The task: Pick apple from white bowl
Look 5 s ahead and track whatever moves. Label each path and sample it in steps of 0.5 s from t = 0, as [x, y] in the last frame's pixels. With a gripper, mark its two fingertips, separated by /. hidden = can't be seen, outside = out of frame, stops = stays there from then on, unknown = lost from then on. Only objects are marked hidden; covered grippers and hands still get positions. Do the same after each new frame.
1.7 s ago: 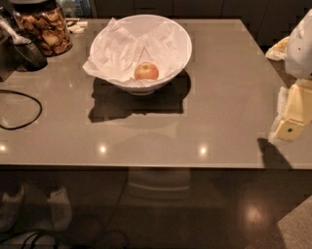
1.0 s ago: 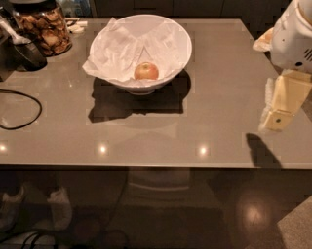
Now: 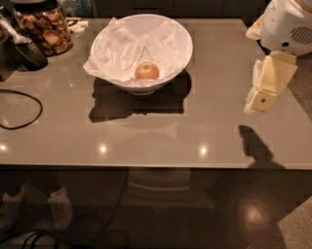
robot gripper: [251, 112]/[247, 35] [231, 96]/[226, 26] [226, 89]/[221, 21] [206, 81]/[201, 19] [191, 75]/[186, 17] [180, 71]/[176, 14] [174, 67]/[173, 13] [164, 56]/[163, 13] [159, 53]/[158, 13] [155, 52]/[154, 14] [152, 54]/[152, 21]

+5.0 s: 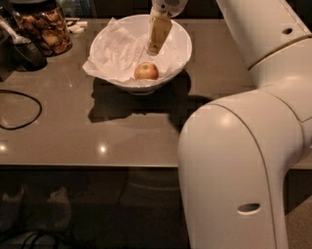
robot gripper: [152, 54]/[152, 21] [151, 57]/[152, 26] [151, 64]/[152, 34] [151, 69]/[151, 40] [150, 74]/[150, 45] [149, 78]/[148, 50] [149, 80]/[148, 53] [149, 82]/[148, 55] [149, 83]/[147, 57] [148, 83]/[147, 59] [148, 83]/[146, 63]

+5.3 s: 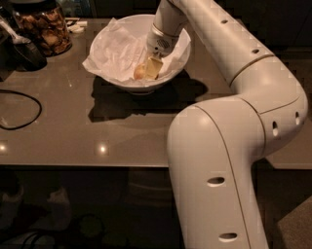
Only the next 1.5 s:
red-yellow apple: [146, 73] [144, 67] [143, 57] [142, 51]
robot gripper: [148, 83]/[146, 66] [144, 77]/[144, 59] [143, 69]/[144, 49] [142, 63]/[143, 43]

